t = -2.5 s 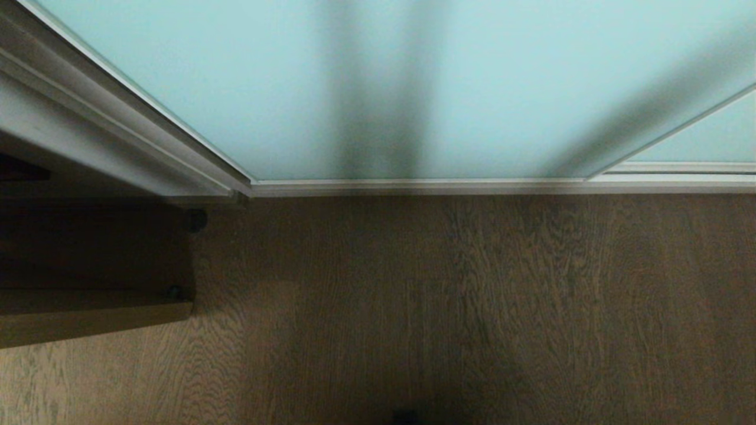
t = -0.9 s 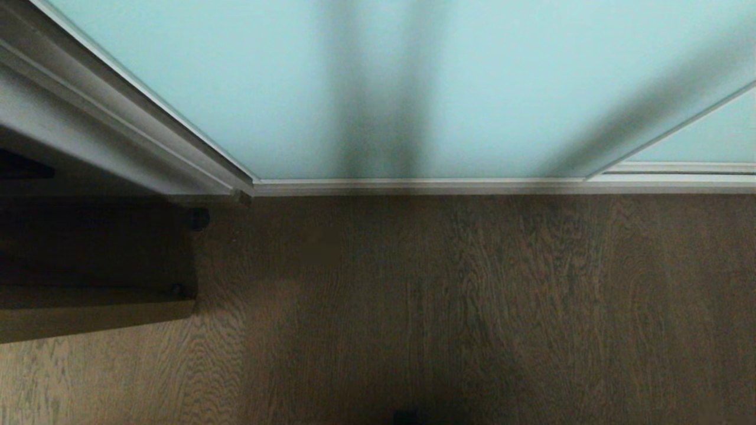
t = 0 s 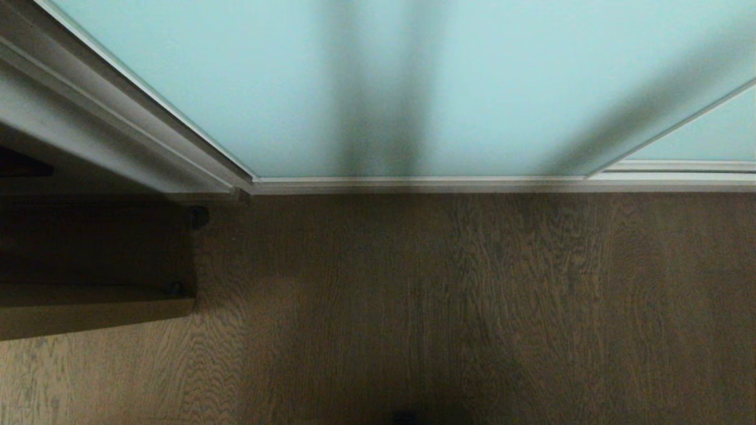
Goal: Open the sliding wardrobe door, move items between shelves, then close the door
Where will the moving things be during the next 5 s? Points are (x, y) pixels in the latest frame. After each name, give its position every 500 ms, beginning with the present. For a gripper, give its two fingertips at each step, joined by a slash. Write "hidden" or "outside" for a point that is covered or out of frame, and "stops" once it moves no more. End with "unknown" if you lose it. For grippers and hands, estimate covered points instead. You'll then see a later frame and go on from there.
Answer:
pale blue sliding wardrobe door: (423, 77) (423, 77) (423, 77) (427, 77) (453, 79) (484, 81) (517, 83) (558, 87) (594, 91) (617, 95) (636, 99)
robot's left gripper: outside outside outside outside outside outside outside (322, 13)/(324, 13) (416, 52)/(418, 52) (392, 46)/(393, 46) outside

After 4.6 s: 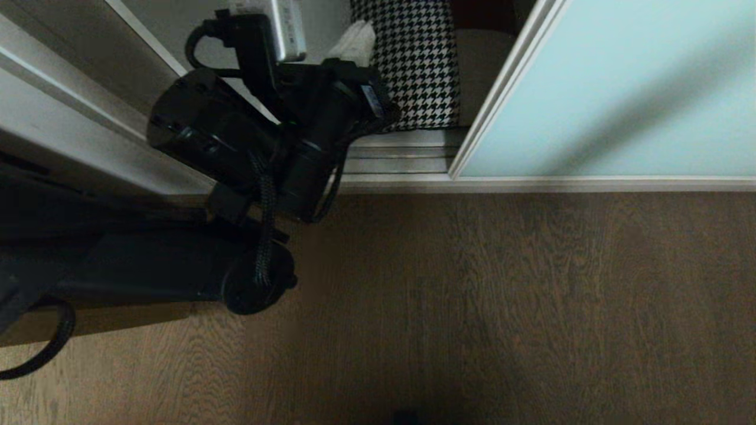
pale blue sliding wardrobe door: (621, 96) (640, 100) (657, 104) (670, 109) (680, 113) (687, 118) (690, 121) (691, 121) (691, 122) (691, 122) (691, 134)
robot's left gripper: (363, 37)/(365, 37) outside outside outside outside outside outside stops

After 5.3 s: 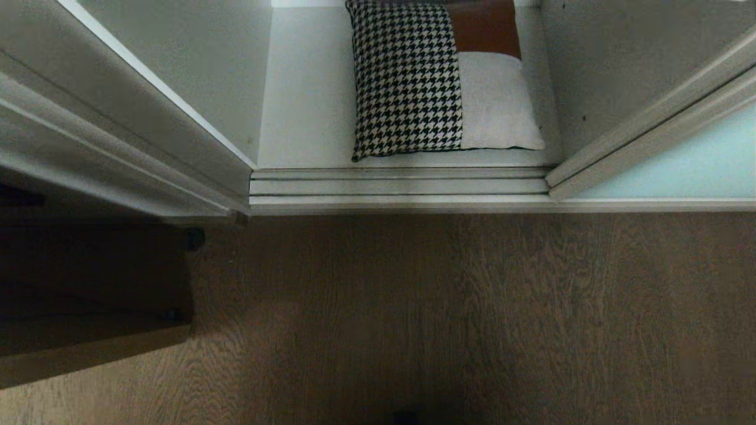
pale blue sliding wardrobe door: (692, 156) (693, 218) (694, 233) stops
houndstooth patchwork cushion: (441, 79) (445, 123) (446, 134) stops
robot's left gripper: outside outside outside outside outside (188, 334)/(189, 333) (258, 313)/(259, 313) (282, 283)/(283, 283) (310, 266)/(311, 266) (333, 252)/(339, 250) (335, 233)/(362, 226)

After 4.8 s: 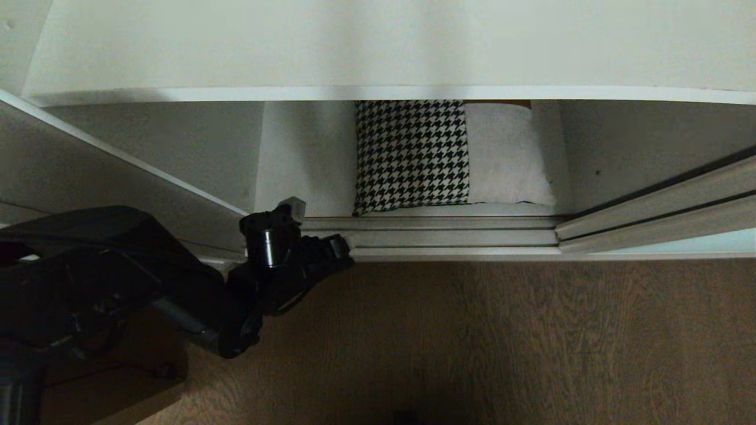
houndstooth patchwork cushion: (446, 135) (446, 135) (446, 135) (446, 135) (446, 135) (446, 134) (446, 133) (445, 132) (445, 132) (438, 145) (430, 161)
robot's left gripper: (334, 242)/(355, 237) (343, 228)/(374, 219) (352, 217)/(386, 212) (355, 195)/(392, 192) (361, 205)/(396, 203) (357, 195)/(394, 192) (356, 191)/(393, 187) (354, 198)/(391, 194) (364, 195)/(376, 194) (366, 212)/(368, 212) (361, 235)/(363, 234)

